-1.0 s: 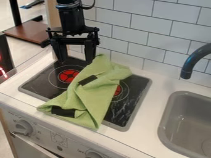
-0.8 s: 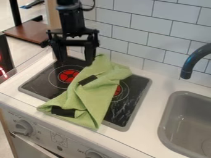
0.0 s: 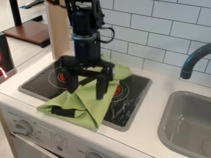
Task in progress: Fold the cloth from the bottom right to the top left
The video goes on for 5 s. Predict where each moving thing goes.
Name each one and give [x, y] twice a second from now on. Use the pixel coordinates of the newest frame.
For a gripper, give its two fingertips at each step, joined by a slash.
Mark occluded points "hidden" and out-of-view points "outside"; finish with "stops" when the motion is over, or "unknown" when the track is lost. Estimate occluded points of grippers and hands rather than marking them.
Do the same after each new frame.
green cloth: [90, 92] [90, 92] [90, 92] [90, 92] [90, 92] [90, 92] [89, 91] [92, 85] [97, 77] [95, 73] [94, 73]
black robot gripper: [71, 93]/[99, 100] [70, 112]/[97, 119] [73, 118]/[101, 129] [78, 119]/[105, 131] [84, 122]/[102, 129] [91, 124]/[98, 127] [92, 111]/[98, 113] [95, 80]/[100, 82] [96, 59]/[102, 60] [97, 59]/[102, 60] [94, 60]/[102, 61]

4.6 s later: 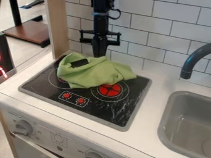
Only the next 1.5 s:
black robot gripper: [97, 59]/[102, 60] [93, 60]/[102, 62] [89, 61]/[103, 63] [85, 62]/[104, 65]

